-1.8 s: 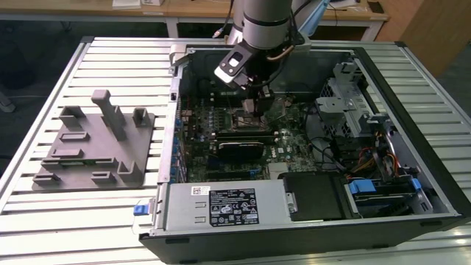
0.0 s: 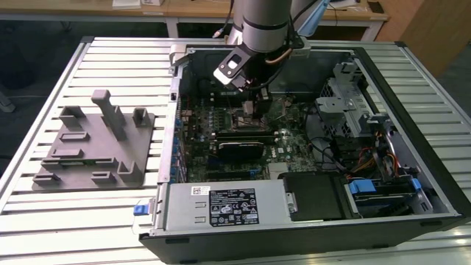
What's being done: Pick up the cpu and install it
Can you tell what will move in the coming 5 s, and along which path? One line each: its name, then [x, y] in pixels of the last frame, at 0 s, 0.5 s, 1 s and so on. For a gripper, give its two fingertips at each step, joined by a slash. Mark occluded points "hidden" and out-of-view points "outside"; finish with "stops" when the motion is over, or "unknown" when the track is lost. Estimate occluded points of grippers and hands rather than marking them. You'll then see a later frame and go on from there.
silver square CPU: [252, 107] [252, 108] [252, 109] [252, 110] [252, 111] [252, 112] [251, 113] [250, 115] stops
gripper: [256, 121]/[252, 107] [256, 121]/[252, 107] [255, 122]/[252, 108] [255, 123]/[252, 109] [255, 124]/[251, 110] [254, 125]/[251, 111] [254, 126]/[250, 112] [253, 127]/[250, 113] stops

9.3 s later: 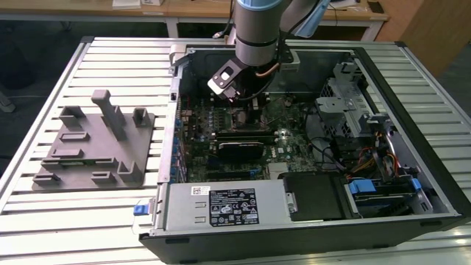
gripper: [249, 127]/[247, 114] [249, 124]/[248, 117] [248, 121]/[248, 120] [248, 120]/[248, 120] [248, 121]/[248, 120] [248, 121]/[248, 121] [248, 121]/[248, 121] [248, 120]/[248, 120] [248, 118]/[248, 118] [249, 114]/[249, 114] [250, 110]/[250, 110]

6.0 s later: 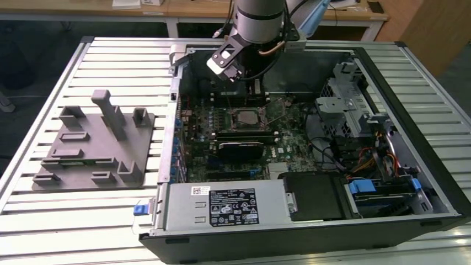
gripper: [250, 108]/[250, 108] [250, 108]/[250, 108] [250, 107]/[250, 107] [250, 105]/[250, 105] [251, 105]/[250, 105] [255, 105]/[255, 105] [263, 105]/[263, 105] [271, 105]/[271, 105] [280, 105]/[280, 104] [287, 105]/[287, 104] [289, 106]/[289, 106]

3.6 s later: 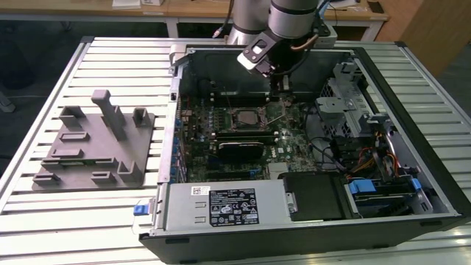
metal CPU socket retention frame: [274, 112] [274, 112] [274, 112] [274, 112] [274, 112] [273, 112] [273, 111] [272, 111] [270, 110] [265, 109] [259, 109]
gripper: [273, 105]/[273, 105] [282, 105]/[282, 104] [288, 105]/[288, 105] [289, 107]/[289, 106] [289, 109]/[289, 109] [289, 110]/[289, 110] [288, 110]/[288, 110] [285, 110]/[285, 110] [279, 110]/[279, 110] [273, 110]/[273, 110] [266, 110]/[266, 110]

